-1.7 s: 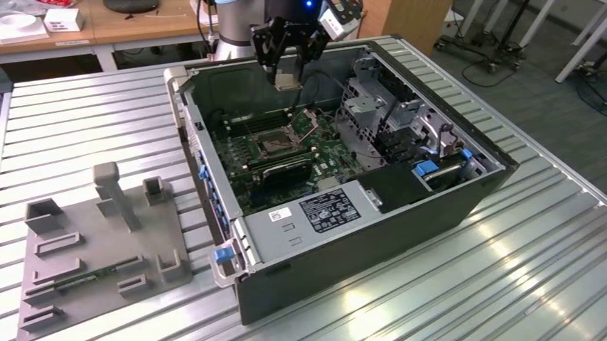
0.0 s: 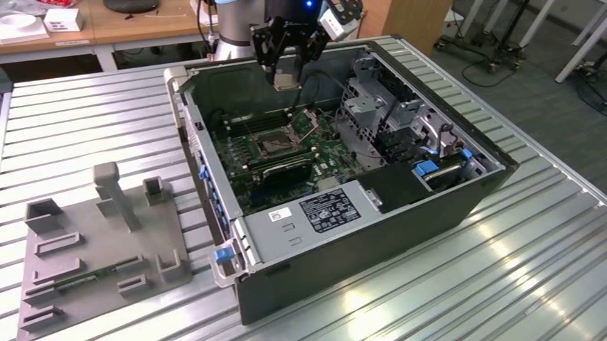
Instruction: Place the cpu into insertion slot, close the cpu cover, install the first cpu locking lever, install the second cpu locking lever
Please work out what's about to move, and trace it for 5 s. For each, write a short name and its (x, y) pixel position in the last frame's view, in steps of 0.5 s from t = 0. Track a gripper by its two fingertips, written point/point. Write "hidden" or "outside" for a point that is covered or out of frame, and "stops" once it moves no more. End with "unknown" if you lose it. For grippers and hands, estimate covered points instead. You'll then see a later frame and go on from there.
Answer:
square silver cpu: (285, 81) (285, 81) (285, 82) (285, 82) (285, 85) (285, 87) (285, 90) (286, 92) (287, 95) (287, 97) (286, 100)
gripper: (295, 84)/(272, 87) (294, 84)/(272, 87) (294, 84)/(272, 87) (294, 84)/(272, 87) (294, 86)/(272, 90) (295, 89)/(273, 92) (295, 91)/(273, 95) (295, 94)/(274, 98) (296, 95)/(275, 100) (296, 98)/(275, 102) (295, 101)/(274, 105)

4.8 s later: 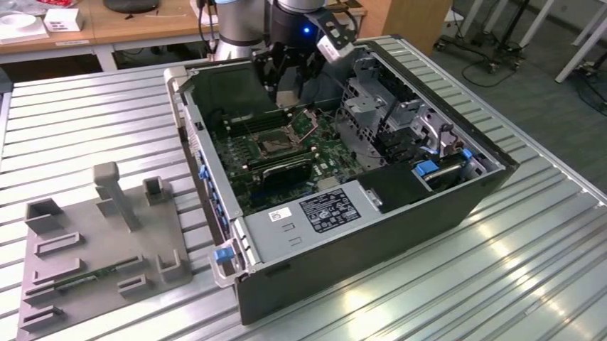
square silver cpu: (287, 99) (284, 102) (281, 105) stops
gripper: (296, 100)/(275, 104) (293, 103)/(272, 107) (291, 105)/(270, 110) (291, 106)/(270, 111) (291, 106)/(270, 111) (292, 106)/(270, 111) (292, 108)/(270, 110) (293, 109)/(271, 110) stops

